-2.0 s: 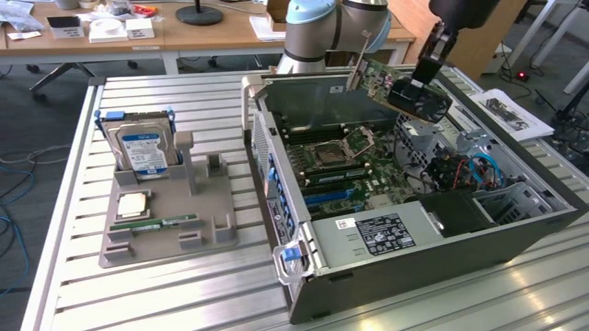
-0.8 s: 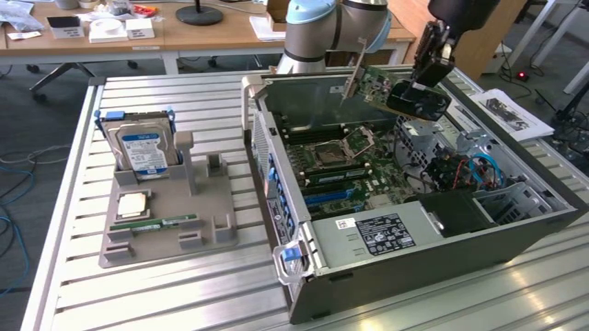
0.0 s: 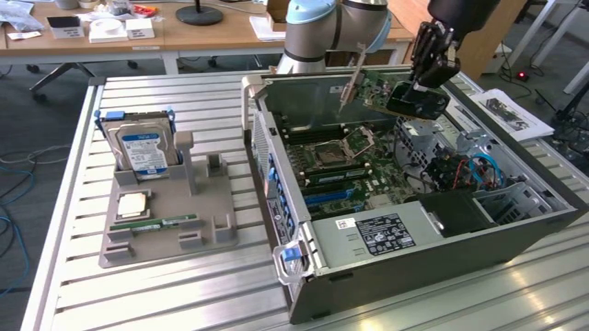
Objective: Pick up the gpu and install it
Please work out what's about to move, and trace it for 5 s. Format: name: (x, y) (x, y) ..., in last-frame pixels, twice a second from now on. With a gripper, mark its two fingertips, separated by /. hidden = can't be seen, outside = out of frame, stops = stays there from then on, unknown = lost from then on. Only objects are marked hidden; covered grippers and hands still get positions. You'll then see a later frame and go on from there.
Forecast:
green graphics card with black cooler: (394, 94) (393, 95) (393, 97) (393, 98) (393, 100) (395, 101) (395, 102) (394, 102) (390, 102) (386, 103) (382, 104)
gripper: (408, 93)/(410, 99) (407, 93)/(410, 100) (407, 94)/(410, 101) (406, 95)/(411, 102) (406, 96)/(411, 102) (408, 96)/(413, 103) (409, 97)/(415, 103) (408, 97)/(413, 104) (403, 98)/(408, 104) (398, 99)/(403, 105) (394, 100)/(399, 106)

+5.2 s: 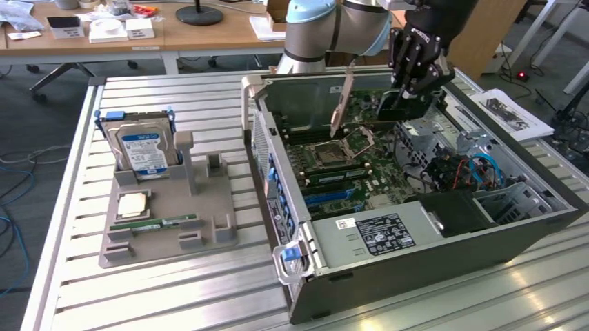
green graphics card with black cooler: (381, 104) (380, 106) (379, 109) (378, 113) (376, 117) (375, 118) (373, 120) (370, 121) (367, 121) (364, 122) (362, 123)
gripper: (393, 100)/(398, 106) (393, 100)/(398, 107) (391, 104)/(396, 111) (389, 108)/(394, 115) (387, 112)/(392, 118) (386, 115)/(390, 122) (385, 115)/(389, 122) (382, 116)/(386, 123) (378, 116)/(382, 123) stops

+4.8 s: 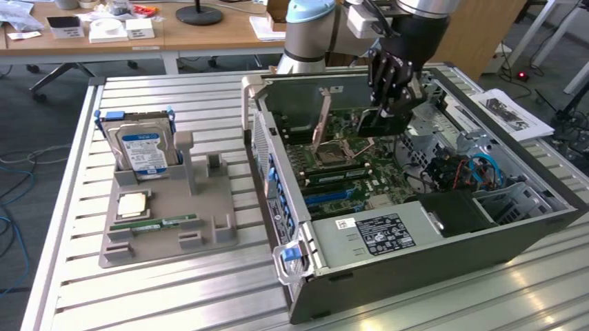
green graphics card with black cooler: (363, 122) (362, 125) (361, 128) (360, 131) (359, 134) (358, 136) (357, 139) (356, 142) (355, 144) (354, 147) (352, 150)
gripper: (374, 117)/(378, 124) (374, 119)/(378, 126) (374, 121)/(378, 128) (372, 125)/(376, 132) (370, 129)/(374, 136) (369, 131)/(373, 138) (368, 133)/(372, 140) (367, 135)/(371, 142) (366, 138)/(370, 145) (364, 141)/(369, 147) (363, 143)/(367, 150)

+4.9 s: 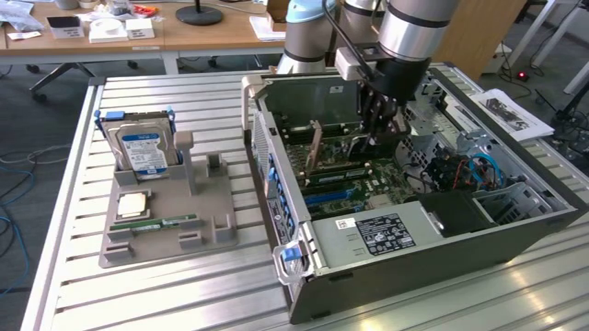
green graphics card with black cooler: (352, 149) (352, 152) (351, 154) (350, 155) (349, 157) (349, 159) (348, 161) (347, 163) stops
gripper: (363, 143)/(367, 150) (362, 145)/(366, 152) (361, 147)/(365, 154) (362, 149)/(366, 156) (362, 150)/(366, 157) (361, 152)/(365, 159) (360, 154)/(364, 161) (359, 156)/(362, 163) stops

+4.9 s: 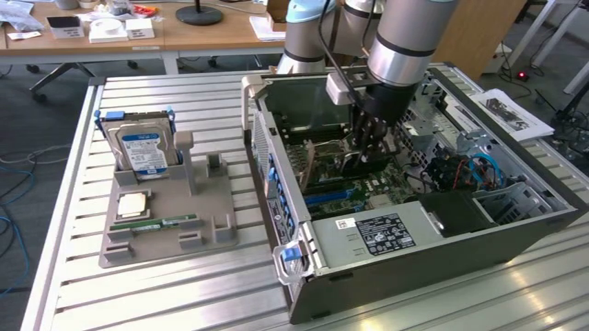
green graphics card with black cooler: (345, 165) (344, 167) (344, 168) (343, 169) (342, 170) (342, 171) (341, 172) (339, 172) stops
gripper: (356, 159)/(360, 166) (356, 160)/(360, 168) (356, 161)/(360, 168) (355, 162)/(359, 169) (354, 164)/(358, 171) (354, 165)/(358, 173) (353, 166)/(357, 173) (348, 167)/(352, 174) stops

